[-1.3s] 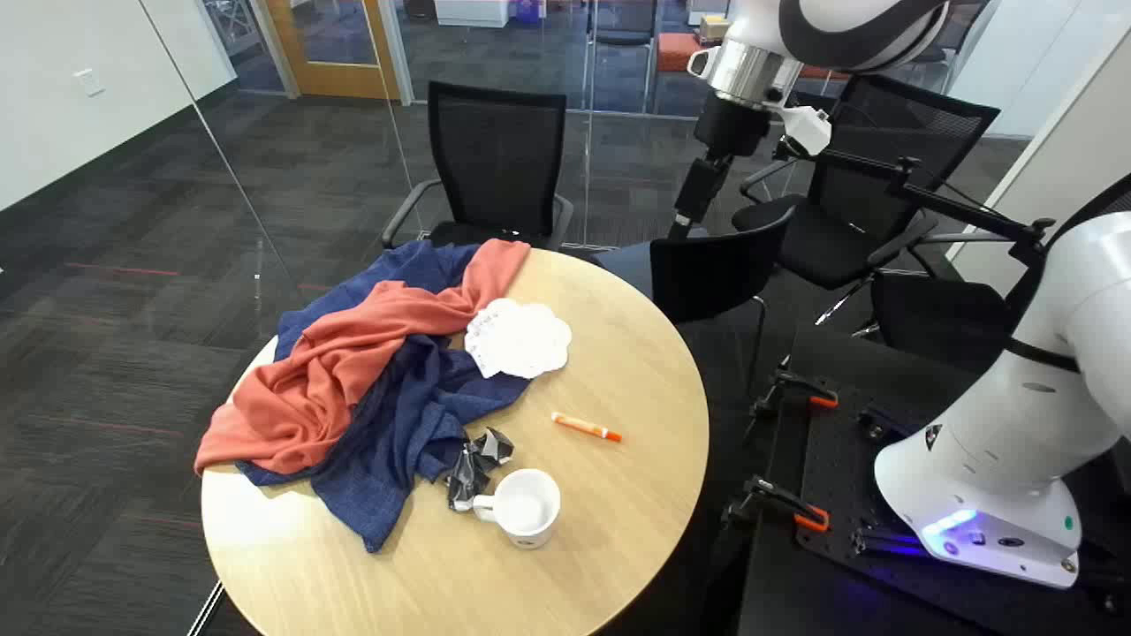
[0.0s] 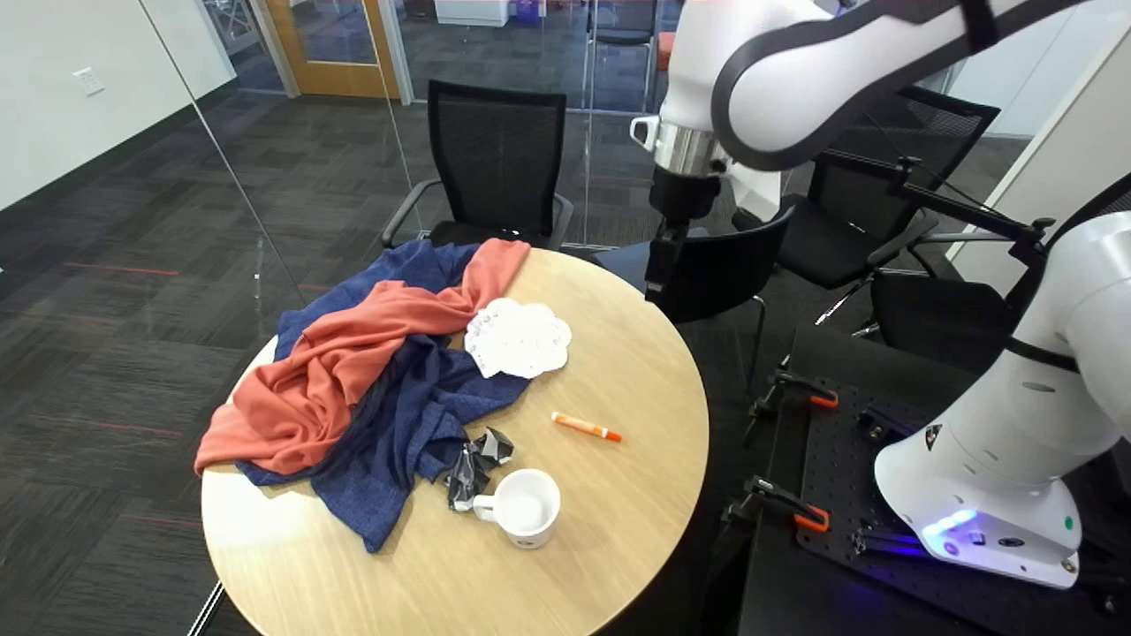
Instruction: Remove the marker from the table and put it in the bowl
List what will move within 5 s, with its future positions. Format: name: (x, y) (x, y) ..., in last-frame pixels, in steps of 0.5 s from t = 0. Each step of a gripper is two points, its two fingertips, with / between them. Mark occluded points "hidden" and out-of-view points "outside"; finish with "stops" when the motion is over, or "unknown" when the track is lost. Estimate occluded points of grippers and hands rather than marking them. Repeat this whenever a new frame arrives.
gripper: (664, 266)/(652, 300) (633, 301)/(618, 341) (609, 323)/(593, 363) (594, 345)/(578, 386) (592, 348)/(575, 389) (592, 366)/(577, 407) (589, 380)/(572, 420) (587, 391)/(570, 430) (587, 398)/(569, 437) (585, 412)/(576, 433) (580, 419)/(577, 426)

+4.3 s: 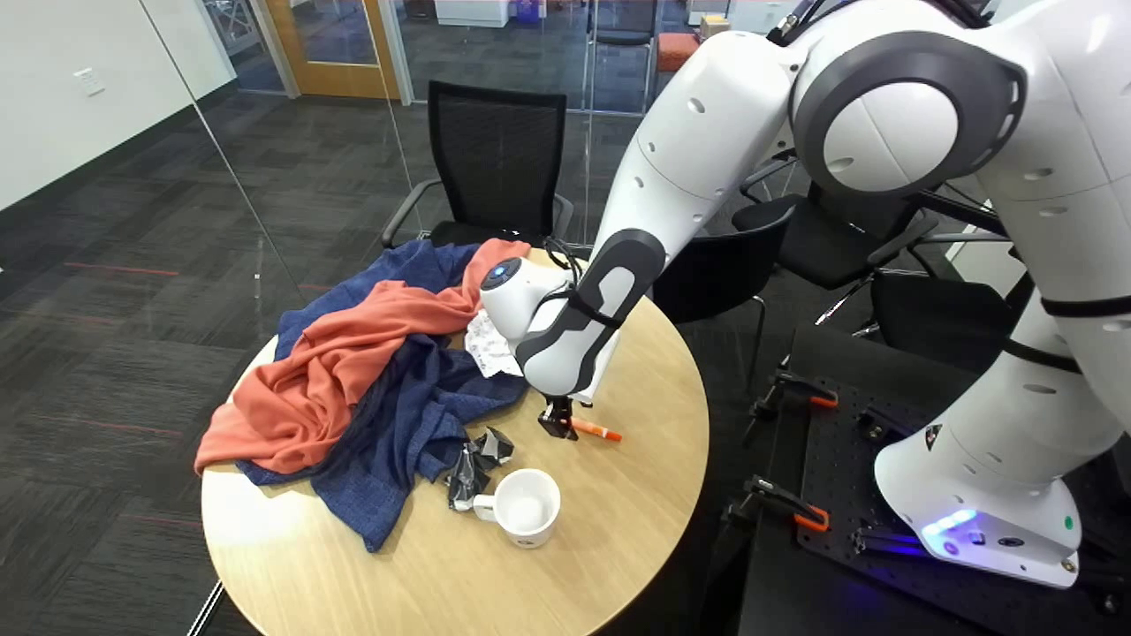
orange marker: (587, 428) (580, 425) (572, 421) (554, 411) (537, 407) (519, 440) (510, 471) (507, 480) (509, 493) (520, 504) (520, 509)
gripper: (586, 405)/(573, 436) (582, 419)/(579, 427) (567, 411)/(564, 419) (543, 395)/(540, 403) (533, 396)/(531, 406) (515, 430)/(514, 441) (502, 462)/(503, 474) (501, 466)/(503, 478) (505, 482)/(507, 493) (506, 475)/(510, 502) (496, 446)/(503, 505)

